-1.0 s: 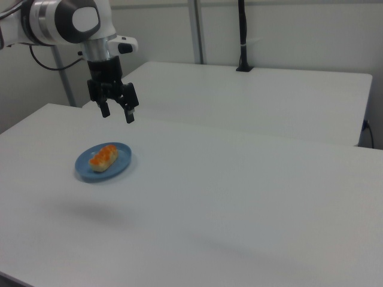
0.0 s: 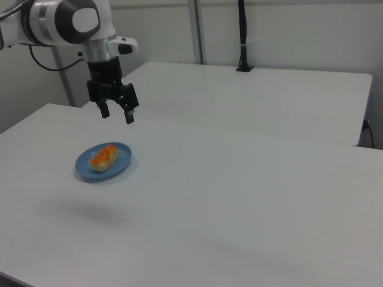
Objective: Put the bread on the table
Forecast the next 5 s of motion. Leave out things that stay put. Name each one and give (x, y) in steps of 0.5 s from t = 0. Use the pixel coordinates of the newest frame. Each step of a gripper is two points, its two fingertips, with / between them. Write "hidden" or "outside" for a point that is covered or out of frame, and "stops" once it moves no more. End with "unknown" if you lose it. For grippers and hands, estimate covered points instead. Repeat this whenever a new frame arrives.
orange-topped bread roll: (104, 158) (104, 158) (104, 158) (104, 158) (105, 158) (99, 156) (84, 153) (73, 184) (67, 199) stops
gripper: (131, 122)/(109, 118) (128, 124)/(106, 120) (109, 130)/(89, 124) (104, 149)/(87, 143) (112, 160)/(96, 157) (110, 149)/(101, 147) (87, 154)/(74, 152) (74, 193)/(61, 191) (70, 199)/(53, 195) (88, 154)/(67, 150) unknown

